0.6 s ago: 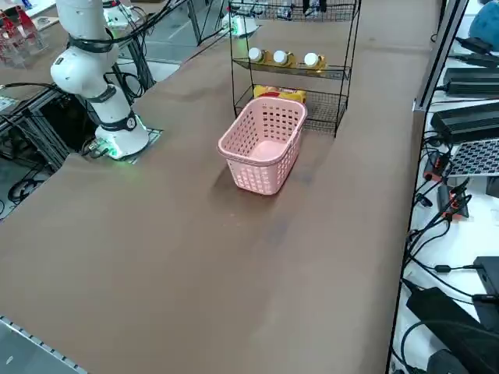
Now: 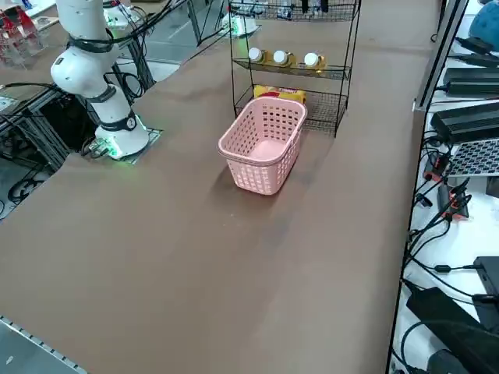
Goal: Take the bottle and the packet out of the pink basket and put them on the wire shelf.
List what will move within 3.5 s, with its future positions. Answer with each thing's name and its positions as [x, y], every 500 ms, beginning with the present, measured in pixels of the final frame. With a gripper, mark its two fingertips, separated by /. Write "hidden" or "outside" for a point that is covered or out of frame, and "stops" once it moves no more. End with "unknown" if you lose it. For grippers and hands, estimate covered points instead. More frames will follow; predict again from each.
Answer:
gripper: [325, 10]/[306, 12] [332, 0]/[303, 3] outside outside [270, 28]/[259, 13] [249, 47]/[254, 30] [241, 48]/[251, 31] [241, 46]/[255, 27]

